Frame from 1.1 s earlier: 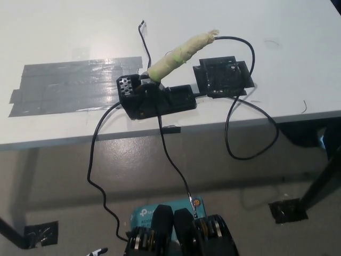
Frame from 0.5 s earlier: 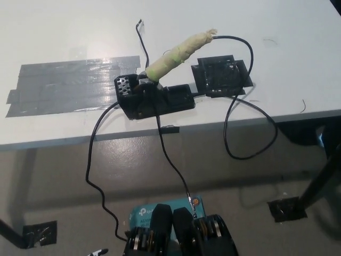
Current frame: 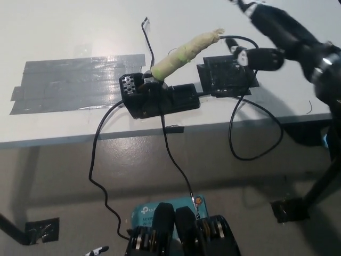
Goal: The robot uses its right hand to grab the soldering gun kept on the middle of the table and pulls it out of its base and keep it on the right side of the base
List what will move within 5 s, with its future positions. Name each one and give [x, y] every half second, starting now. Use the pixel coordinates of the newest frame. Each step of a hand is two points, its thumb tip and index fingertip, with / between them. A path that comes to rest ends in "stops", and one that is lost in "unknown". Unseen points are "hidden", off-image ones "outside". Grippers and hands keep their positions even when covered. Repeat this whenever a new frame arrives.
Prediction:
soldering iron with yellow taped handle: [180, 58] [180, 58] [180, 58] [181, 58] [184, 59] [192, 61] [194, 63] [206, 50] [246, 10] [259, 27] [260, 89]
right robot hand: [229, 41]/[226, 0] [195, 39]/[178, 6] [189, 67]/[160, 35] [196, 81]/[166, 50] [198, 76]/[172, 48] [205, 70]/[180, 40] [207, 67]/[190, 55] [220, 53]/[204, 41] [260, 16]/[252, 2] [274, 37]/[266, 19] [275, 99]/[266, 77]
left robot hand: [107, 255]/[108, 248] [109, 255]/[110, 246] [114, 255]/[115, 245] [120, 255]/[121, 245] [124, 255]/[128, 246] [127, 255]/[132, 248] [128, 255]/[133, 249] [125, 255]/[128, 253] [120, 255]/[123, 253] outside outside

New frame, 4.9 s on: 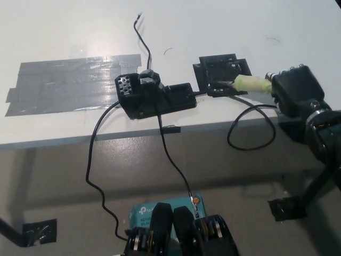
soldering iron with yellow taped handle: [261, 85] [259, 98] [259, 99] [260, 103] [263, 108] stops
right robot hand: [275, 95]/[267, 77] [277, 112]/[264, 81] [280, 120]/[269, 83] [286, 115]/[278, 64] [293, 98]/[288, 44] outside outside outside outside outside outside

